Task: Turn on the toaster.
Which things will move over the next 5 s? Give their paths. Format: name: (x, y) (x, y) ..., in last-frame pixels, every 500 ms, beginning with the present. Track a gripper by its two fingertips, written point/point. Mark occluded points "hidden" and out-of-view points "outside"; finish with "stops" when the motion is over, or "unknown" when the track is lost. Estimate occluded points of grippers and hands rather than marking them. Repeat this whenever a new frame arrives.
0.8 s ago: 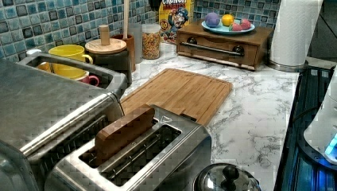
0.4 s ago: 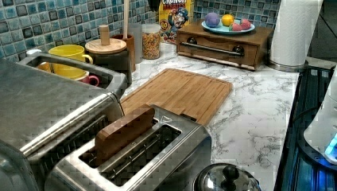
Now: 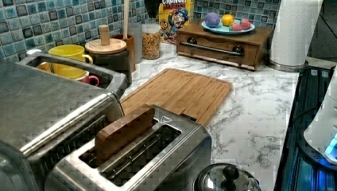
brown toy bread slice: (125, 136) (125, 136) (125, 136) (125, 136) (125, 136) (125, 136) (125, 136) (125, 136) (125, 136) (126, 144) (124, 155)
black robot gripper: (151, 17)/(153, 16) (162, 33)/(163, 31) (172, 48)/(174, 46) (183, 63)/(184, 61) (189, 72)/(190, 70) (194, 79)/(195, 77) (194, 86)/(195, 84) (189, 93)/(190, 91) (184, 100)/(185, 98) (189, 121)/(190, 118) (187, 137)/(189, 135)

